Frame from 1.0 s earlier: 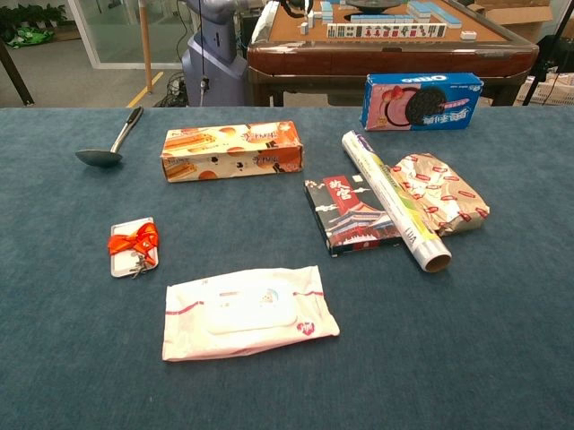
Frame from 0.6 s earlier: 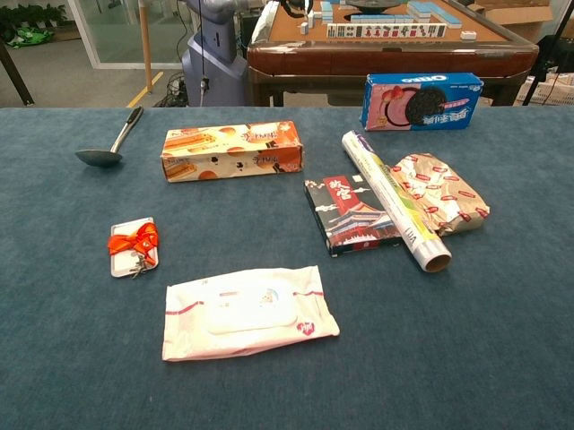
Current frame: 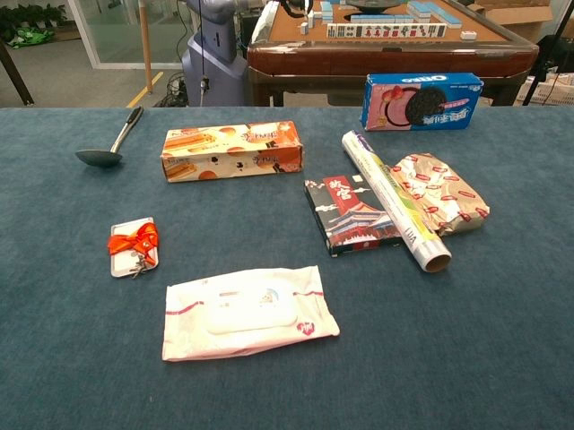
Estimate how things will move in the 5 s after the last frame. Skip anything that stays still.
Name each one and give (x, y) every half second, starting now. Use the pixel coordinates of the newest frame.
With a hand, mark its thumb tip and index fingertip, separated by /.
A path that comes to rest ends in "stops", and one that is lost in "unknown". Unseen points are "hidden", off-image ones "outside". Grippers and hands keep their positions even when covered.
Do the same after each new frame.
white badge holder with orange lanyard: (134, 247) (134, 247) (134, 247) (134, 247) (135, 247) (142, 245) (158, 241) (175, 240) (189, 239) (202, 240) (208, 239)
left robot hand: outside (0, 297)/(81, 219) (33, 304)/(117, 232) (48, 308)/(127, 245) (63, 307)/(134, 247) (81, 302)/(145, 244) (101, 297)/(164, 238) (119, 301)/(184, 240) (135, 298)/(201, 238) (152, 292)/(217, 235) (160, 277)/(223, 220)

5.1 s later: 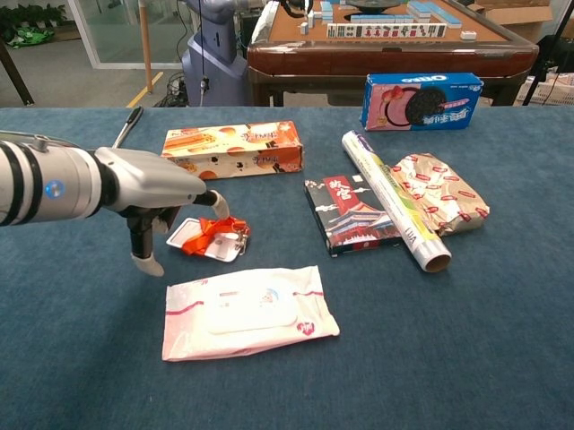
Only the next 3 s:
white badge holder with orange lanyard: (209, 239) (209, 239) (209, 239) (210, 237) (215, 226) stops
left robot hand: (161, 273)/(224, 217) (150, 275)/(213, 220) (143, 288)/(209, 235) (150, 289)/(213, 240) (161, 271)/(219, 218) (158, 255)/(217, 197) (104, 235)/(171, 167)

